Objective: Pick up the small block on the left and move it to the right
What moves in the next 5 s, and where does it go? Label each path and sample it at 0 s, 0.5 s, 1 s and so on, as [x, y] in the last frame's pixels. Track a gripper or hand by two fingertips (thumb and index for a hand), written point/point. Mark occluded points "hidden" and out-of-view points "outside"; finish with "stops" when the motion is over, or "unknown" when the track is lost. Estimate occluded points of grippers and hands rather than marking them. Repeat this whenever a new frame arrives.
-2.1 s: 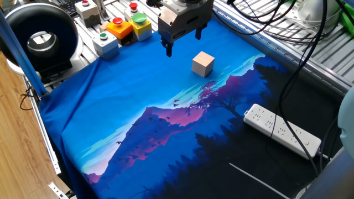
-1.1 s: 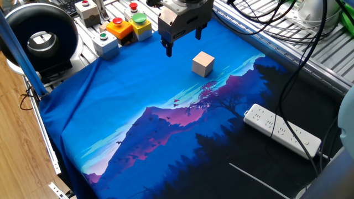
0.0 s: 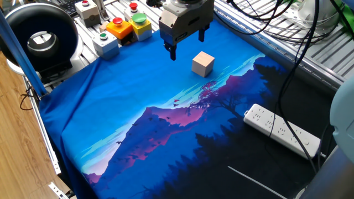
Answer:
gripper: [188, 50]/[190, 49] [179, 51]/[182, 50] [153, 54]/[177, 47] [164, 49]/[176, 44] [155, 49]/[167, 44] [162, 44]/[173, 37] [181, 41]/[182, 39] [189, 43]/[190, 42] [189, 43]/[191, 42] [186, 42]/[188, 41] [183, 43]/[184, 41]

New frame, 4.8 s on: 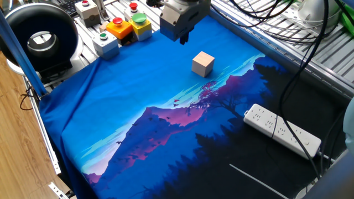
gripper: [184, 42]/[185, 41] [185, 41]/[187, 40] [195, 43]/[197, 42] [194, 50]/[195, 49] [194, 54]/[196, 53] [196, 49]/[198, 49] [197, 45]/[199, 44] [199, 36]/[201, 35] [200, 32]/[201, 31] [200, 37]/[202, 36] [194, 39]/[204, 33]

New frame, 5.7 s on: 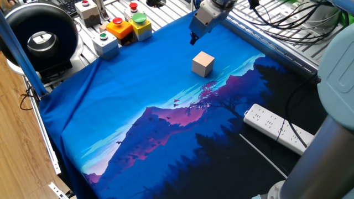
gripper: [191, 42]/[206, 32] [191, 44]/[205, 33] [191, 46]/[205, 33] [193, 46]/[204, 36] [201, 55]/[211, 45] [202, 56]/[212, 46] [199, 56]/[209, 46] [198, 57]/[208, 47] [200, 60]/[210, 51] [205, 64]/[216, 55] [209, 65]/[218, 55]

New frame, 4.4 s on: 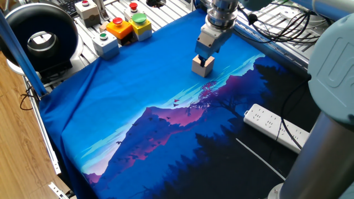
gripper: [204, 63]/[214, 54] [208, 65]/[218, 55] [207, 64]/[217, 54] [204, 63]/[211, 56] [201, 64]/[208, 58] [199, 67]/[206, 61] [198, 68]/[205, 62] [203, 65]/[205, 64] stops

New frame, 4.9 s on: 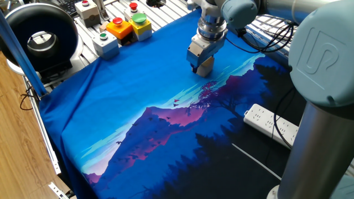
gripper: [201, 65]/[202, 64] [194, 68]/[202, 62] [187, 70]/[201, 59] [190, 68]/[201, 60] [197, 65]/[200, 62] [199, 64]/[200, 63] [200, 62]/[201, 61] [199, 62]/[200, 61] [185, 69]/[201, 60] [190, 66]/[197, 61] [196, 63]/[198, 62]

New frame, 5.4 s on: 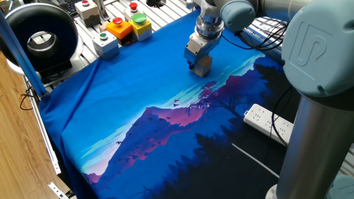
human hand: outside outside outside outside outside outside outside [155, 12]/[172, 14] [167, 19]/[184, 14] [171, 27]/[189, 16] [169, 30]/[186, 18]
gripper: [196, 61]/[198, 60] [186, 68]/[201, 57] [191, 63]/[195, 60] [197, 60]/[198, 59] [198, 60]/[199, 59] [199, 54]/[200, 53] [191, 49]/[192, 48] [186, 45]/[187, 43] [189, 38]/[190, 37] [185, 38]/[186, 36] [184, 35]/[184, 33]

